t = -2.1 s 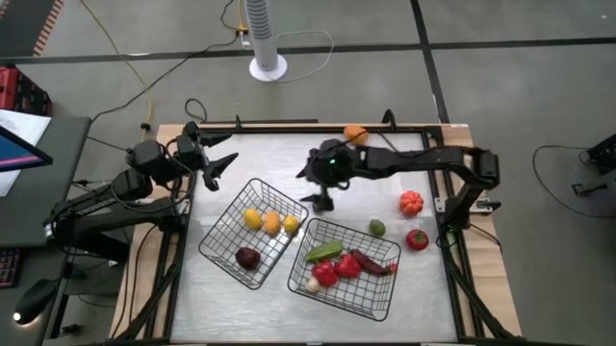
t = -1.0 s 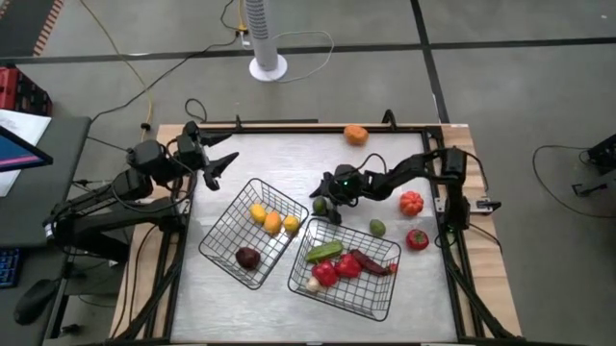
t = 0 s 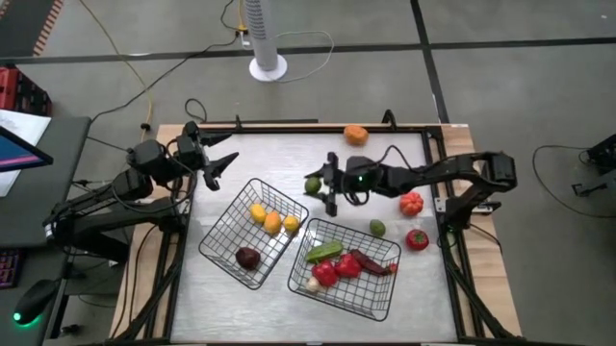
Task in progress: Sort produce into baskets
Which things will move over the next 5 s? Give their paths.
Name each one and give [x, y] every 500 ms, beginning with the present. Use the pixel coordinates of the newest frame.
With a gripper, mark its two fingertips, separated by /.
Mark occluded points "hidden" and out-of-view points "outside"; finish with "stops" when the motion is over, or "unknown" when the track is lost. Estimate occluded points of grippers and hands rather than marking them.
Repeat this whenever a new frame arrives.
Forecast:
dark green lime: [313, 185] [285, 216] [261, 207] [269, 208] stops
light green lime: [377, 228] [377, 228] [377, 228] [377, 228] [377, 228] [378, 229] [343, 220] [309, 212] [286, 208] [283, 211] [281, 212]
robot's right gripper: [304, 195]/[305, 179] [280, 227]/[276, 208] [318, 207]/[320, 184] [373, 206]/[383, 192] [376, 228]/[390, 217] [376, 236]/[390, 224] [376, 226]/[382, 219] [317, 198]/[322, 187] [287, 220]/[287, 204] [316, 175]/[320, 159] [346, 157]/[356, 145]

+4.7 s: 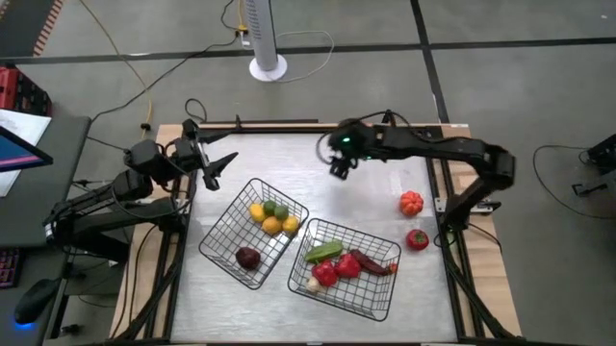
black wire basket: [345, 269] [345, 269] [345, 269] [344, 277] [342, 283] [336, 286] [336, 286] [339, 282] stops
green cucumber: [324, 251] [324, 251] [324, 251] [327, 255] [327, 259] [322, 263] [322, 263] [325, 261] [327, 258] [328, 255] [329, 253]
red bell pepper: [324, 273] [324, 273] [324, 273] [323, 277] [321, 281] [316, 285] [316, 285] [317, 281] [319, 277] stops
red bell pepper: [347, 266] [347, 266] [347, 266] [347, 274] [345, 282] [340, 286] [340, 286] [341, 284] stops
long dark red vegetable: [369, 263] [369, 263] [369, 263] [369, 274] [367, 284] [362, 289] stops
white garlic bulb: [313, 284] [313, 284] [313, 284] [310, 286] [306, 289] [300, 292] [300, 292] [302, 286] [303, 279] [303, 274] [301, 274]
robot's left gripper: [230, 133]/[237, 151] [231, 133]/[238, 151] [229, 131]/[237, 149] [226, 126]/[235, 145] [225, 126]/[234, 145] [229, 131]/[237, 150] [236, 157]/[233, 176] stops
robot's right gripper: [330, 157]/[337, 141] [352, 163]/[362, 151] [365, 212]/[370, 196] [386, 250]/[390, 234] [366, 255]/[370, 238] [389, 267]/[395, 249] [405, 287]/[410, 268] [393, 285]/[395, 266] [390, 278]/[393, 259] stops

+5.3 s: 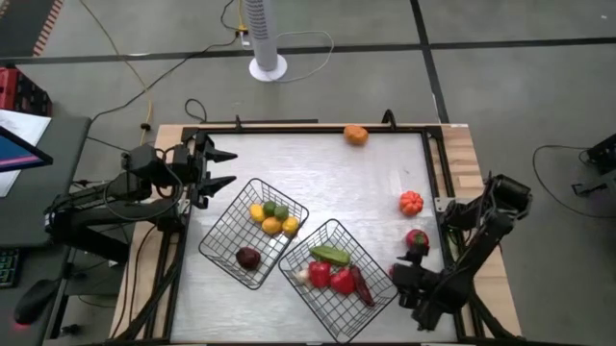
small red tomato: [394, 271] [394, 271] [394, 270] [394, 268] [396, 262] [401, 253] [382, 259] [357, 268] [349, 268] stops
robot's right gripper: [394, 275]/[399, 256] [397, 276]/[404, 258] [391, 275]/[398, 257] [390, 275]/[396, 258] [388, 267]/[392, 258] [397, 255]/[401, 246] [376, 251]/[379, 240] [347, 274]/[347, 261] [346, 276]/[348, 257] [384, 223]/[396, 211] [403, 210]/[414, 197]

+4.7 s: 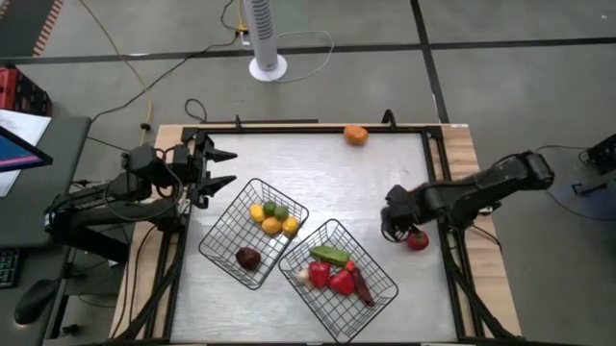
ribbed orange-red pumpkin: hidden [411, 203] [411, 203] [412, 203] [415, 203] [409, 200] [404, 201] [399, 202] [399, 201] [399, 200] [384, 203]
robot's right gripper: [397, 218]/[409, 206] [404, 210]/[416, 196] [405, 210]/[421, 191] [407, 212]/[422, 195] [412, 214]/[425, 197] [401, 207]/[411, 192] [389, 206]/[399, 191] [391, 208]/[404, 189] [393, 211]/[407, 192] [393, 210]/[404, 193] [386, 207]/[396, 190]

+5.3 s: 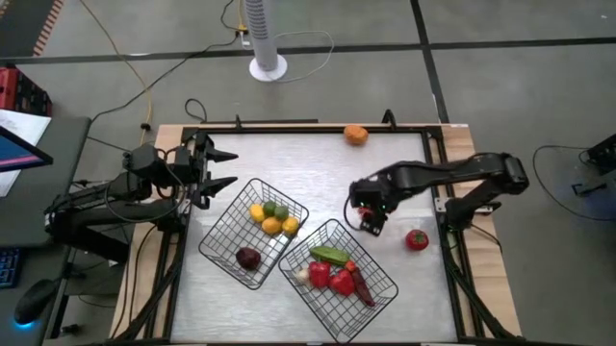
ribbed orange-red pumpkin: [369, 206] [341, 243] [342, 257] stops
round red fruit: [417, 239] [417, 239] [417, 239] [417, 239] [417, 239] [417, 239] [401, 236] [385, 233] [357, 229] [326, 224] [294, 219]
robot's right gripper: [370, 221]/[380, 202] [344, 257]/[347, 232] [353, 256]/[360, 232] [397, 250]/[410, 227] [411, 249]/[425, 230] [411, 250]/[425, 233] [406, 247]/[417, 231] [390, 249]/[399, 232] [329, 248]/[331, 227] [297, 226]/[298, 205] [287, 221]/[288, 198]

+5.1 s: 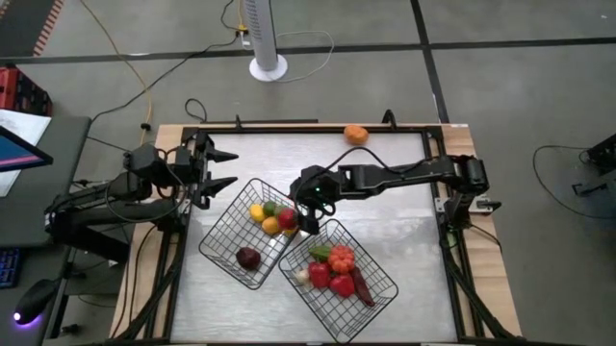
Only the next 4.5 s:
round red fruit: [288, 218] [268, 241] [262, 244] stops
orange potato: [355, 135] [355, 135] [355, 135] [355, 135] [354, 135] [352, 135] [349, 142] [350, 177] [352, 230] [355, 272]
robot's left gripper: [238, 157]/[237, 177] [238, 156]/[237, 176] [239, 158]/[239, 178] [243, 158]/[243, 176] [236, 139]/[243, 156] [236, 139]/[243, 157] [235, 137]/[242, 154] [234, 142]/[239, 160] [238, 150]/[240, 168] [238, 150]/[240, 168]
robot's right gripper: [288, 221]/[289, 197] [308, 188]/[315, 166] [326, 163]/[337, 144] [350, 148]/[364, 134] [351, 143]/[365, 129] [348, 146]/[360, 132] [348, 147]/[356, 136] [350, 179]/[356, 166] [362, 240]/[360, 221] [355, 262]/[353, 241]

